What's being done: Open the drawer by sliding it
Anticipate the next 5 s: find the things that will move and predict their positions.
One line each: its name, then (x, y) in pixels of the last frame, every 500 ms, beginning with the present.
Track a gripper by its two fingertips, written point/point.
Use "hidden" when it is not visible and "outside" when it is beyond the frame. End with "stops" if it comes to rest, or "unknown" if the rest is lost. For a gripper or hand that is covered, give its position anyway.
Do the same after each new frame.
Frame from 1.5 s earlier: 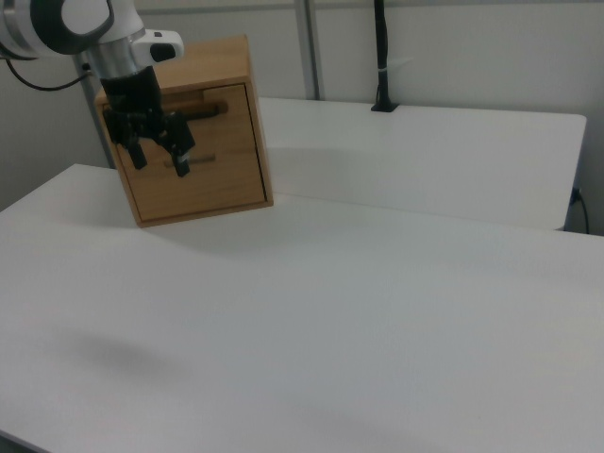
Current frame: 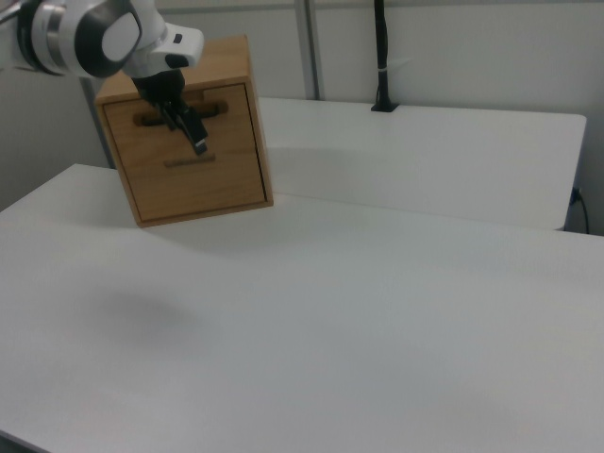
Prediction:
wooden drawer with black handle: (180, 110) (180, 110) (180, 110) (180, 110) (180, 110) (179, 115) (178, 124) (173, 138) (170, 146) (169, 149) (168, 151)
gripper: (202, 151)/(177, 129) (190, 128)/(182, 97) (182, 123)/(178, 105) (180, 124)/(176, 108) (181, 125)/(179, 118) (181, 126)/(179, 120) (177, 142)/(177, 136) (170, 162)/(170, 157) (155, 175)/(155, 169) (160, 183)/(160, 154) (168, 157)/(155, 128)

